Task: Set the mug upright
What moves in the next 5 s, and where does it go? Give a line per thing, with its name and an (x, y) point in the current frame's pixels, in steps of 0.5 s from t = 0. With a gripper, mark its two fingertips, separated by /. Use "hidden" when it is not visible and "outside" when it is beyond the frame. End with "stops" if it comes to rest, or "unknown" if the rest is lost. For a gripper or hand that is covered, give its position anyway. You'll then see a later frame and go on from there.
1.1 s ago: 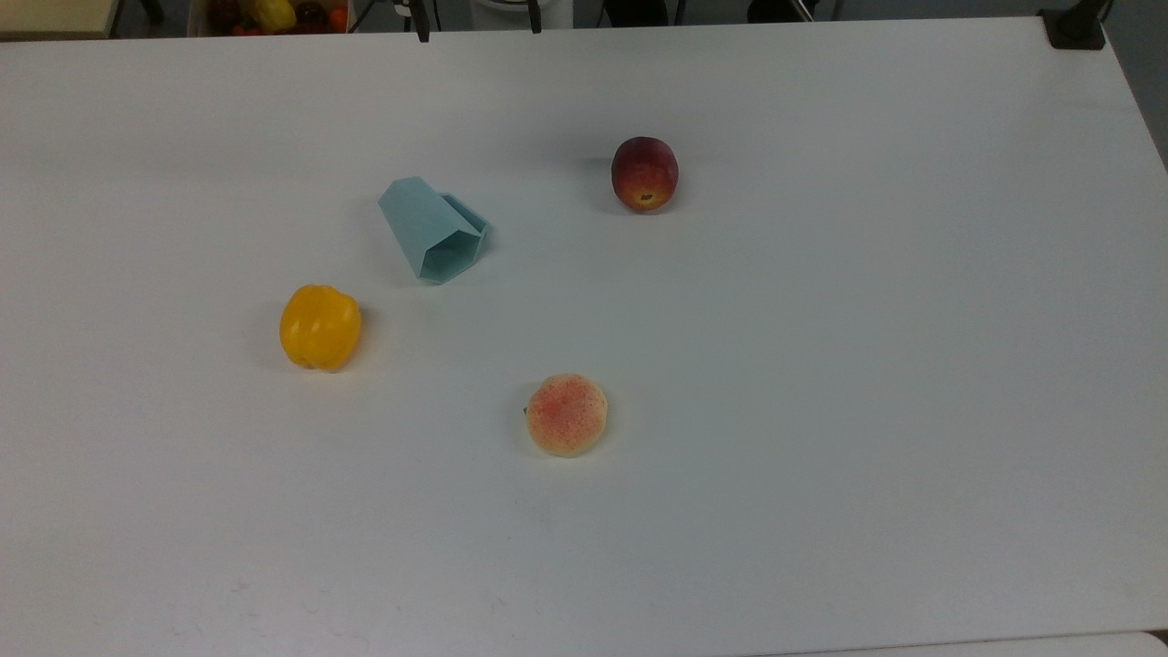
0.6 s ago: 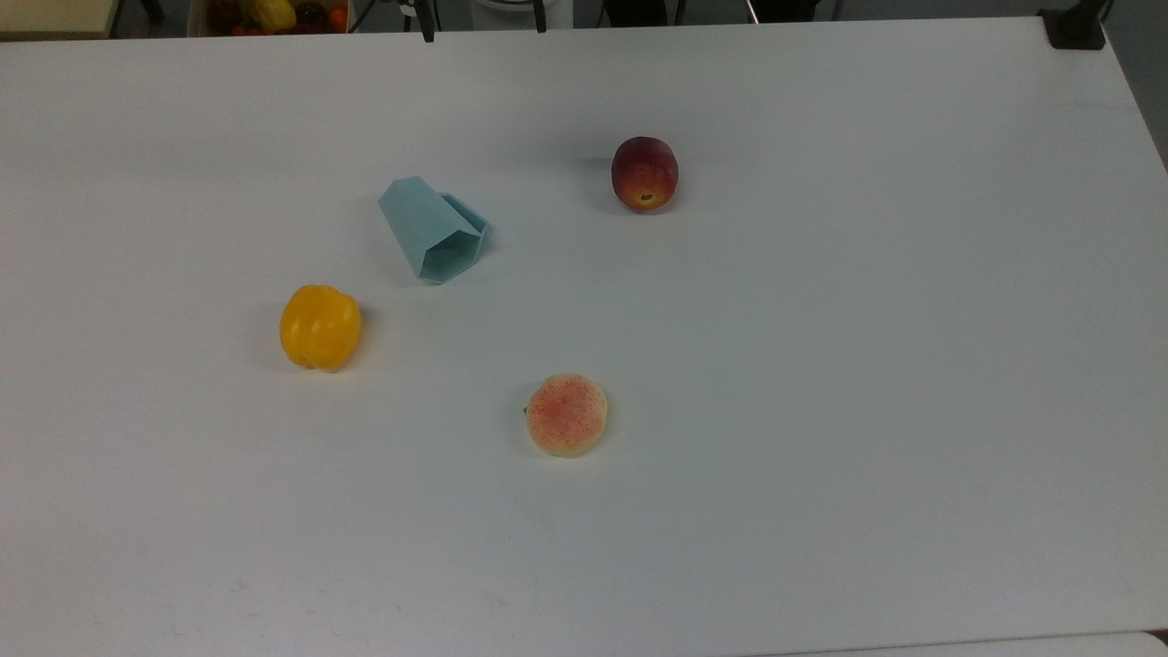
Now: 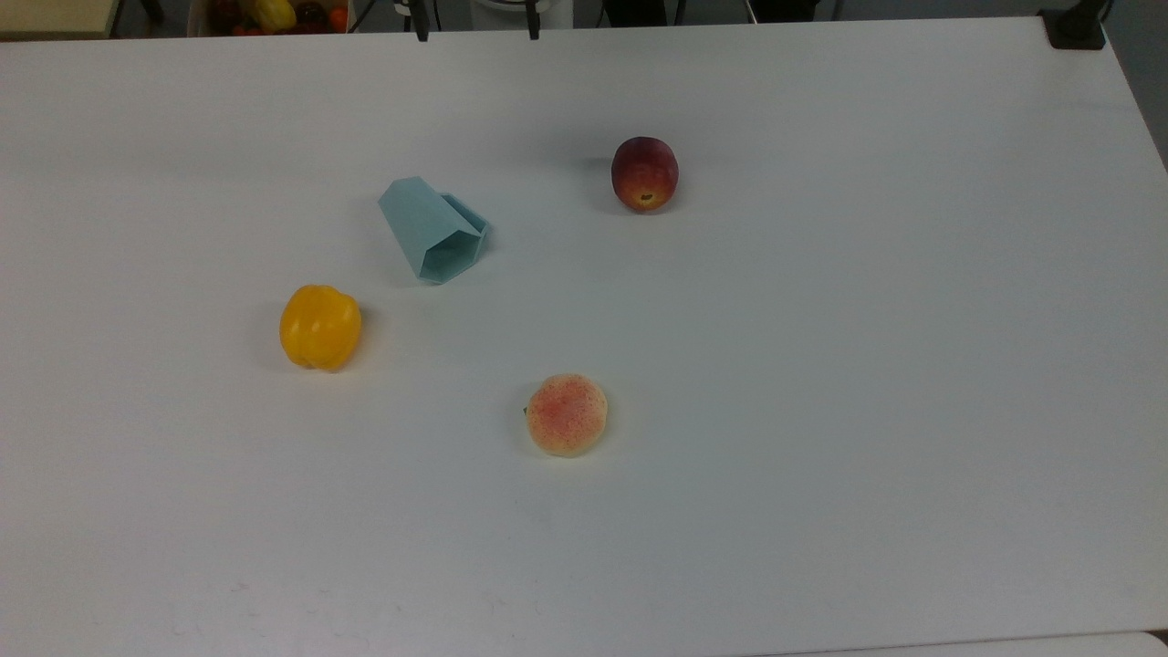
light blue hexagonal mug: (433, 230) (433, 230) (433, 230) (433, 230) (433, 230) (424, 219) (434, 205) (463, 191) (509, 171) (516, 173) (502, 214)
gripper: (433, 36)/(530, 36) (400, 66)/(466, 120) (425, 171)/(455, 244) (444, 211)/(468, 283) (441, 184)/(472, 254) (428, 195)/(450, 235) (432, 199)/(437, 206) (431, 189)/(438, 195) (480, 168)/(489, 171) (482, 181)/(492, 181) (470, 232)/(480, 230)

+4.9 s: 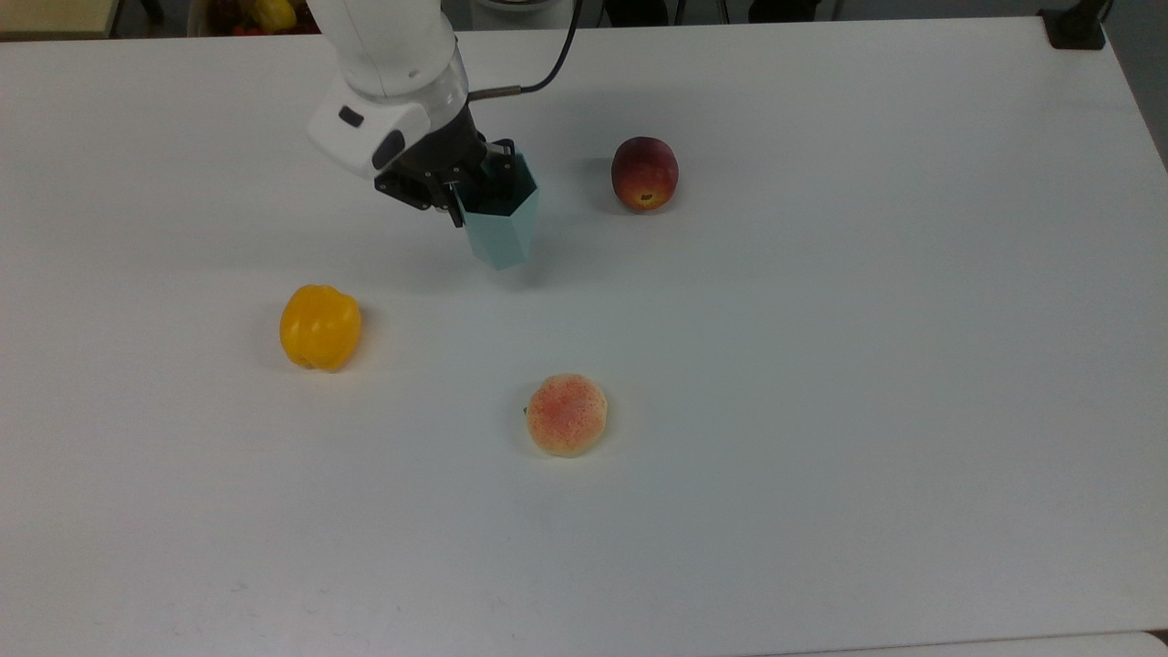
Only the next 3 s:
light blue hexagonal mug: (500, 210) (507, 234) (507, 248) stops
gripper: (468, 225)/(477, 224) (479, 259)/(488, 257) (460, 271)/(509, 260) (442, 227)/(530, 218) (436, 22)/(534, 19) outside (447, 29)/(546, 23)

